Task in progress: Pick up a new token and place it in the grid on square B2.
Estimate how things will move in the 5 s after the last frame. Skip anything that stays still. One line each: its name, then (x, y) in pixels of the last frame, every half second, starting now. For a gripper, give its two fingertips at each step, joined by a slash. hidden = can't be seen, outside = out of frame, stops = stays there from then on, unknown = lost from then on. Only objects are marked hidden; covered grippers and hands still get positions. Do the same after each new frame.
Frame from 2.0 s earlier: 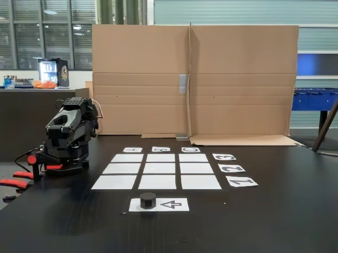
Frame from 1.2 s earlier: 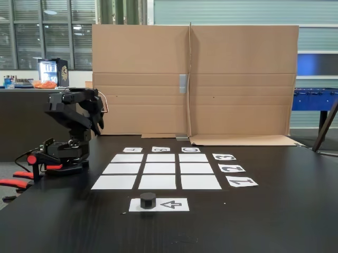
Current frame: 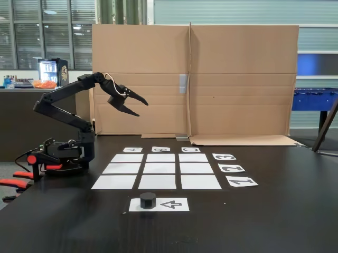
gripper: (141, 117)/(148, 108) (150, 125)/(159, 117) (153, 137)/(164, 131) (156, 152)/(166, 149) (155, 166)/(165, 166) (147, 176)/(155, 178) (142, 184)/(150, 187) (143, 189)/(151, 193) (142, 194)/(150, 199) (142, 199)/(150, 204) (142, 200)/(151, 206)

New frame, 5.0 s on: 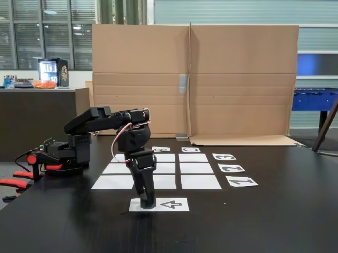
black cylindrical token: (148, 201) (148, 201) (147, 199) (147, 194) (156, 174) (178, 142) (184, 133) (174, 143) (164, 153) (156, 152) (151, 149)
gripper: (142, 200)/(151, 206) (144, 201)/(153, 206) (144, 202)/(151, 207) (146, 201)/(152, 204) (150, 182)/(157, 183) (176, 147)/(185, 144) (184, 137)/(194, 134) (169, 147)/(179, 147) (158, 156)/(168, 158) (150, 155)/(160, 158) (143, 151)/(153, 154)

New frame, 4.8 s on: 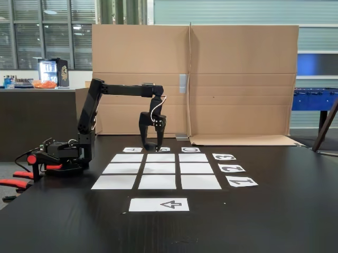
black cylindrical token: (151, 147) (152, 153) (153, 161) (155, 162) (157, 164) stops
gripper: (145, 150)/(155, 153) (146, 156)/(156, 158) (147, 164)/(157, 166) (149, 165)/(159, 168) (151, 166)/(161, 169) (150, 166)/(165, 171) (149, 160)/(168, 165) (150, 137)/(171, 138) (135, 110)/(153, 102) (118, 106)/(132, 96) (110, 107)/(117, 98)

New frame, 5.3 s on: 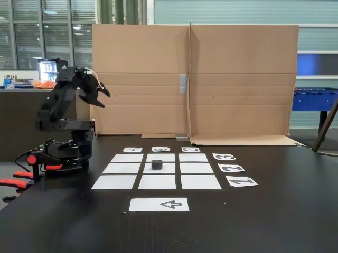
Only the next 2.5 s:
gripper: (105, 107)/(110, 99) (96, 113)/(97, 111) (93, 118)/(93, 118) stops

